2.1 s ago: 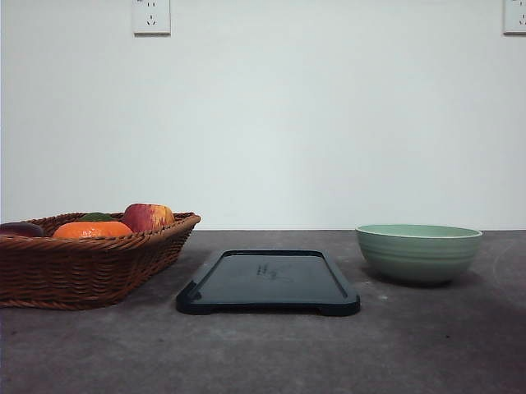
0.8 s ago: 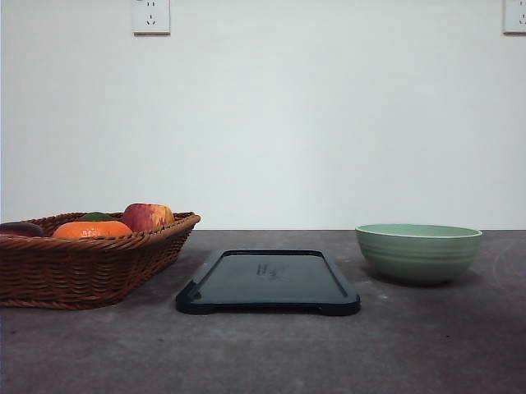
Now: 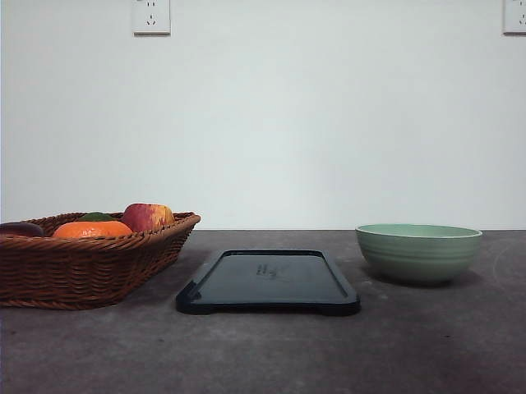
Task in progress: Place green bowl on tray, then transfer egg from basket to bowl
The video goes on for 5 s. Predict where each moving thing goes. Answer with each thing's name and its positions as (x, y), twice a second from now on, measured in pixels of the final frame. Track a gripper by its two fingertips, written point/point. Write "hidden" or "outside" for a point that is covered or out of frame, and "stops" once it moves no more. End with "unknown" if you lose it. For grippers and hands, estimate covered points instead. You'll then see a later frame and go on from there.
green bowl: (419, 254) (419, 254) (419, 254) (419, 254) (419, 254) (423, 251) (428, 248) (369, 205) (279, 143) (261, 202) (261, 232)
robot's left gripper: outside (5, 83)/(5, 83) (44, 113)/(44, 113) (32, 118)/(59, 107) (31, 118)/(59, 108) (34, 116)/(60, 106) (38, 112)/(65, 101) stops
robot's right gripper: outside (491, 104)/(492, 104) (484, 156)/(485, 157) (480, 152)/(512, 162) (471, 171)/(501, 177) (455, 224)/(478, 228) (473, 249)/(473, 249) (423, 162)/(423, 162) (316, 126)/(316, 126) (303, 194)/(303, 194) (303, 231)/(303, 231)

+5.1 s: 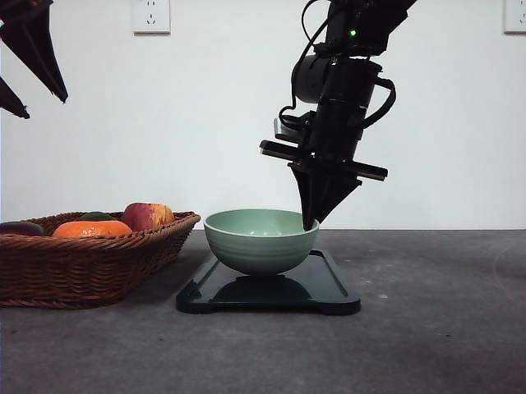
robot's left gripper: (37, 113)/(64, 102) (32, 118)/(60, 107) (32, 118)/(60, 107) (32, 118)/(60, 107) (32, 118)/(59, 107) (34, 121)/(62, 110) (81, 164)/(109, 155) (89, 219)/(119, 214) (96, 233)/(125, 229) (94, 256)/(122, 253) (98, 257)/(116, 255)
robot's right gripper: (304, 233)/(304, 233) (301, 236)/(313, 238) (292, 168)/(307, 170) (304, 149)/(320, 154) (431, 173)/(449, 176) (492, 140)/(513, 145) (495, 143)/(516, 148) (496, 144)/(517, 149) stops

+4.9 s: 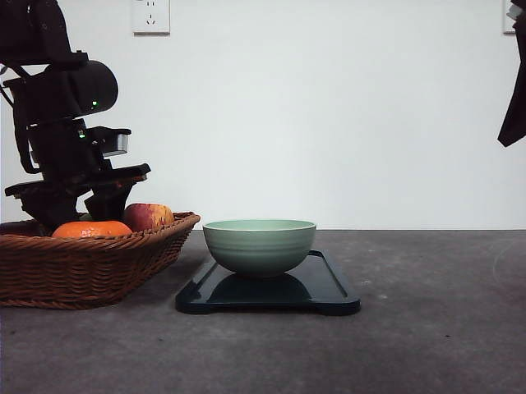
brown egg: hidden (99, 236) (90, 202) (142, 185) (198, 167) (248, 167) (261, 222) (264, 238) (264, 237) hidden hidden
robot's left gripper: (98, 256)/(117, 254) (101, 246)/(114, 245) (96, 212)/(109, 211) (163, 124)/(174, 120) (238, 94)/(249, 90) (255, 171)/(267, 168) (267, 232)/(279, 230) (266, 246)/(278, 245) (268, 243)/(280, 242) (265, 256)/(281, 255) (264, 236)/(287, 234)

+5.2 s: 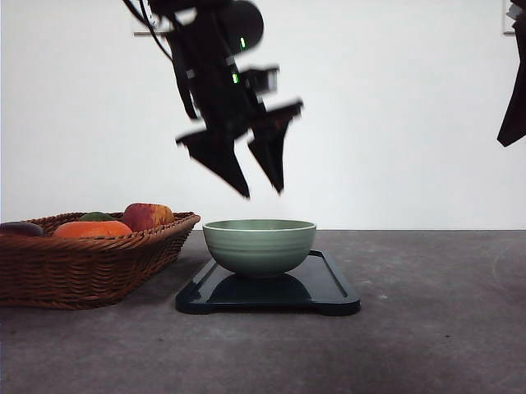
robot's left gripper: (259, 201)/(283, 198) (234, 122)/(258, 114) (144, 128)/(171, 118) (12, 139)/(44, 127) (7, 138)/(7, 138) (6, 134)/(6, 134) outside outside stops
robot's right gripper: (499, 143)/(520, 148) (499, 143)/(520, 148) (492, 140)/(513, 145) (478, 131)/(498, 137) (468, 128)/(469, 129) (461, 120)/(462, 121) (461, 120)/(462, 121) (461, 120)/(462, 121) (461, 120)/(462, 121) (488, 99)/(490, 99) outside

